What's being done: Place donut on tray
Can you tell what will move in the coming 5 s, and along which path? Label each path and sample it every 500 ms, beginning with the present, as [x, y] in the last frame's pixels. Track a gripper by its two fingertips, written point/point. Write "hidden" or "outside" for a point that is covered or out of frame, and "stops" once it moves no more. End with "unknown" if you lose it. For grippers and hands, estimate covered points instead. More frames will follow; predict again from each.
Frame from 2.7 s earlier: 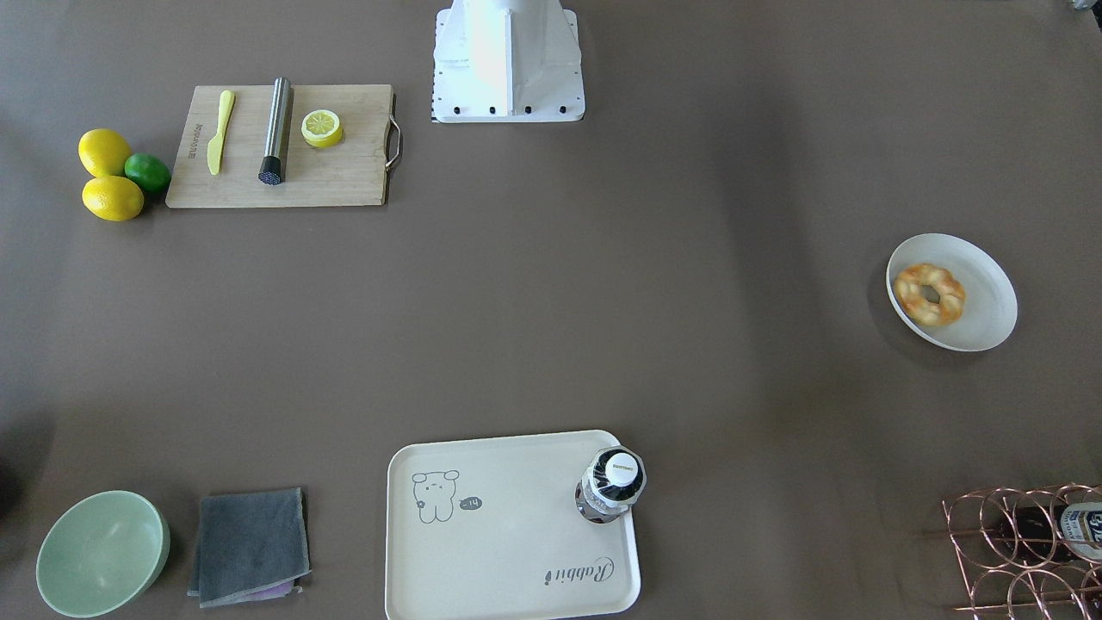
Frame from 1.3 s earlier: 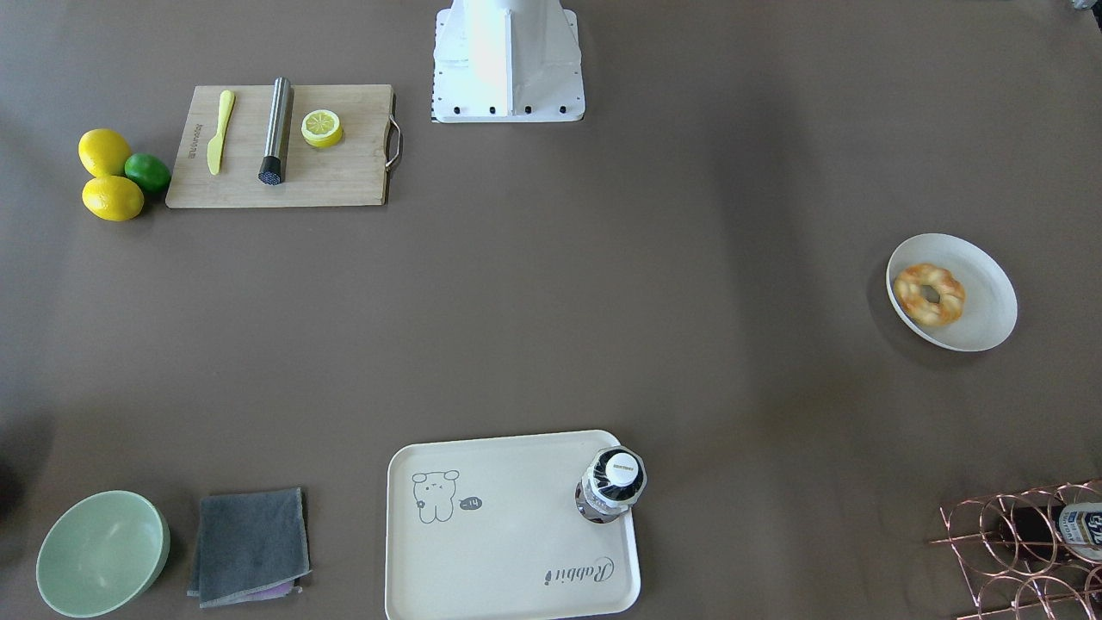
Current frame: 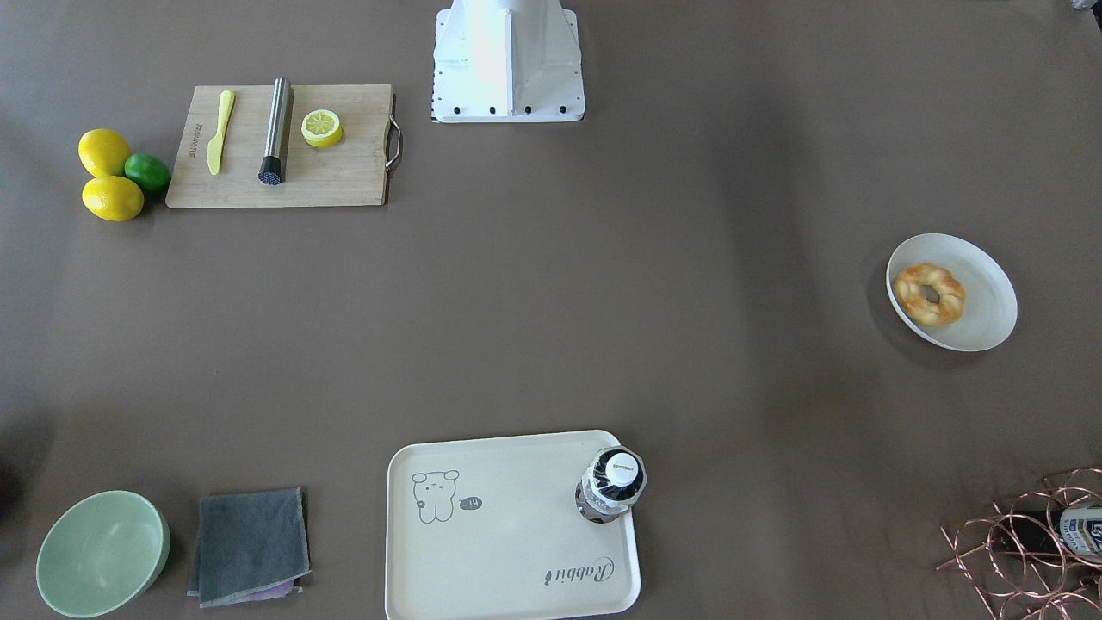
white shallow plate: [950, 293] [950, 293] [950, 293] [950, 293] [950, 293] [950, 293] [950, 293] [947, 293] [941, 294] [935, 294] [893, 292]
golden twisted donut: [930, 294] [930, 294] [930, 294] [930, 294] [930, 294] [930, 294] [930, 294] [925, 294] [918, 294] [911, 294] [868, 294]
robot's left gripper: outside outside outside outside/[1086, 241] [1090, 284]/[1035, 278] [1055, 290]/[1004, 283] [1042, 290]/[995, 283] [1032, 290]/[991, 284] [1014, 290]/[987, 288] [986, 293]/[984, 293] [949, 285]/[947, 285]

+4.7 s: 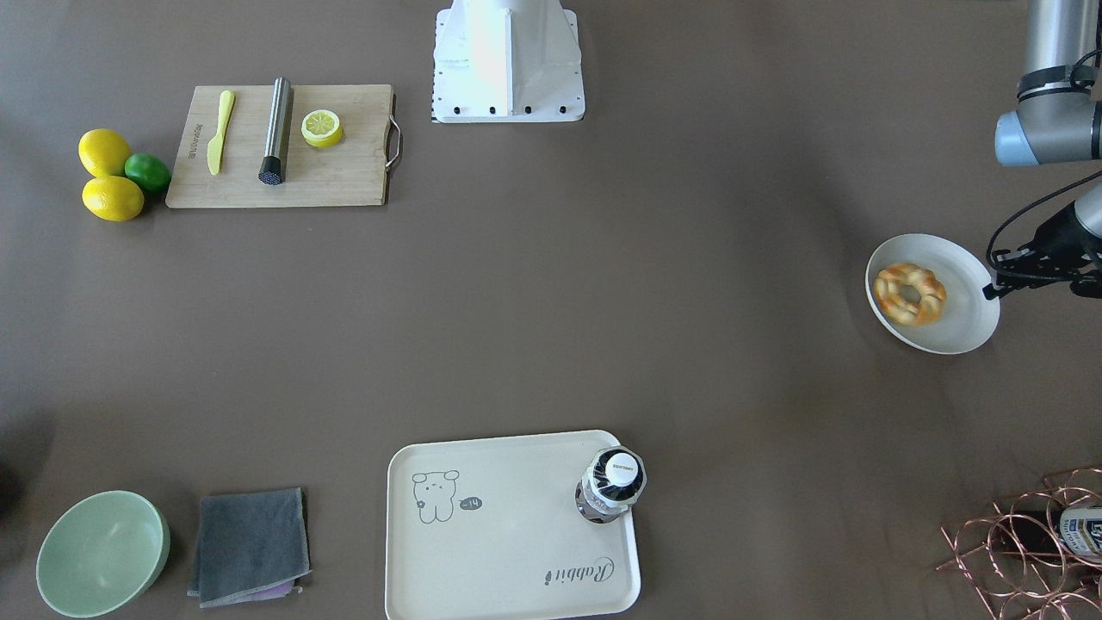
white shallow plate: [933, 294] [875, 291] [769, 274] [594, 235] [461, 203] [435, 190] [422, 182] [415, 175] [413, 170] [413, 183] [406, 254]
golden twisted donut: [909, 294] [850, 293] [745, 281] [573, 251] [442, 225] [416, 211] [403, 202] [394, 194] [392, 190] [393, 204] [386, 275]
robot's left gripper: [975, 292]/[973, 291] [925, 284]/[923, 284] [764, 264]/[762, 264] [596, 221]/[594, 221] [526, 186]/[524, 186] [501, 176]/[499, 176] [491, 169]/[489, 168] [490, 166]/[488, 165] [491, 166]/[489, 166] [529, 178]/[496, 177] [656, 184]/[591, 184]
robot's right gripper: outside outside [46, 223]/outside [179, 193]/[122, 194] [308, 167]/[254, 166] [347, 164]/[293, 163] [358, 160]/[305, 159] [352, 162]/[327, 161] [344, 153]/[342, 153] [349, 149]/[347, 149] [342, 203]/[340, 203]

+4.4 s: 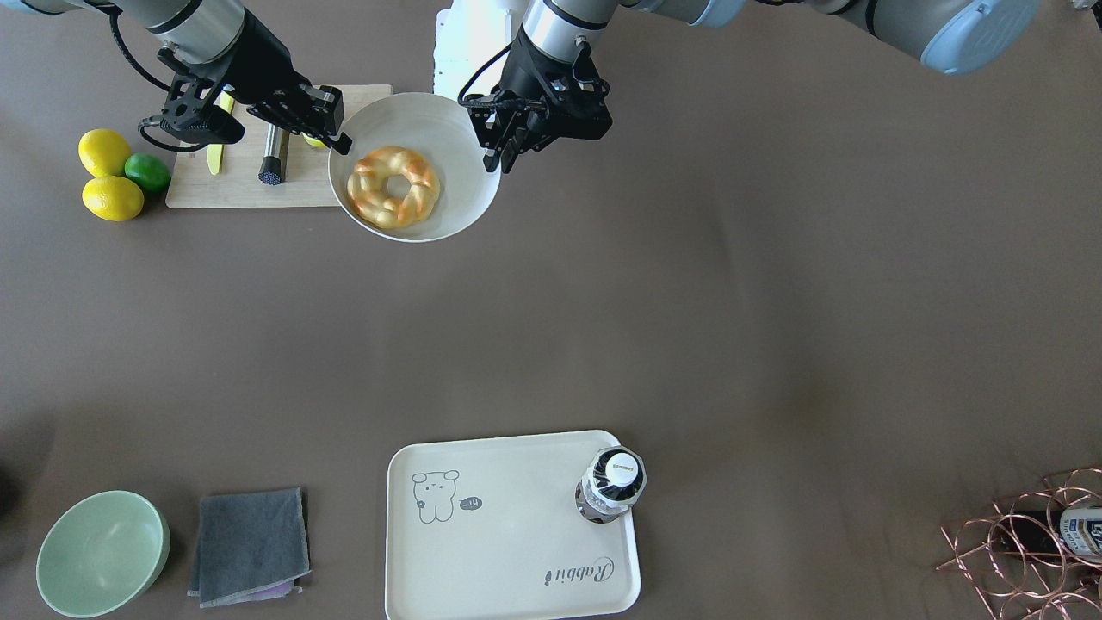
white shallow plate: [415, 167] [408, 238] [400, 308] [414, 386] [431, 466] [440, 496] [449, 511] [466, 526] [470, 531] stops
golden twisted donut: [394, 188] [388, 258] [381, 329] [393, 404] [408, 480] [416, 510] [426, 524] [442, 537] stops
robot's left gripper: [509, 174]/[490, 173] [624, 182]/[560, 183] [765, 192]/[697, 187] [955, 187]/[885, 180] [1078, 179]/[1002, 169] outside/[1063, 174] outside outside outside outside outside
robot's right gripper: [348, 148]/[346, 148] [343, 185]/[341, 185] [341, 262]/[339, 261] [361, 345]/[359, 344] [390, 413]/[389, 411] [400, 436]/[399, 434] [408, 442]/[407, 440] [427, 455]/[426, 453] [445, 466]/[438, 453] [459, 447]/[423, 410] [375, 379]/[323, 348]

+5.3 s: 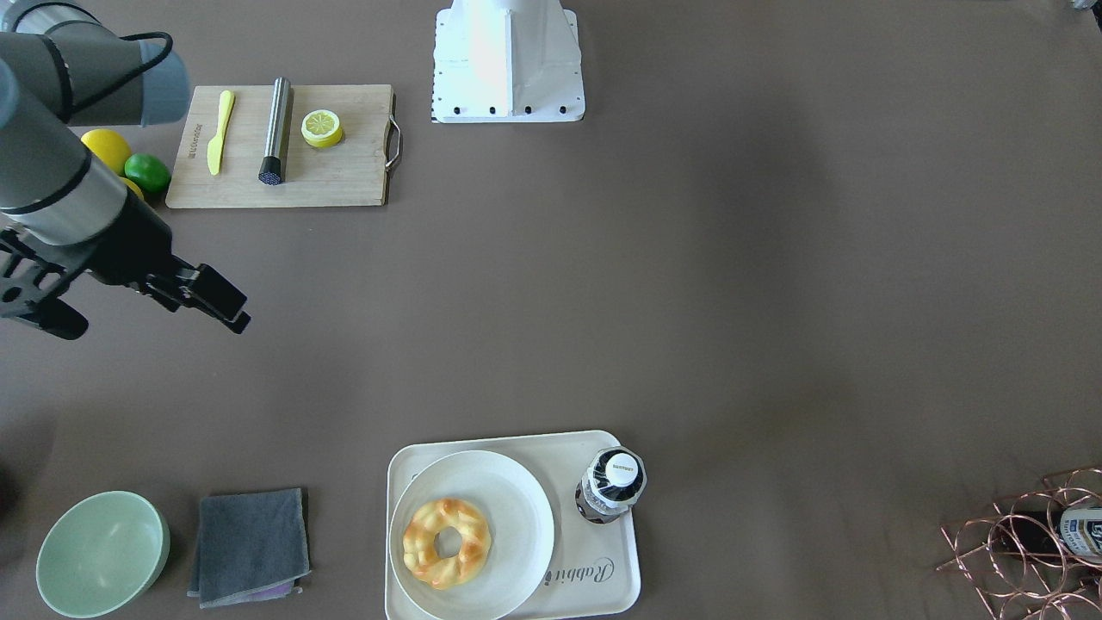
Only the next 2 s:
robot's right gripper: [243, 325]/[183, 306] [11, 290]/outside outside outside outside

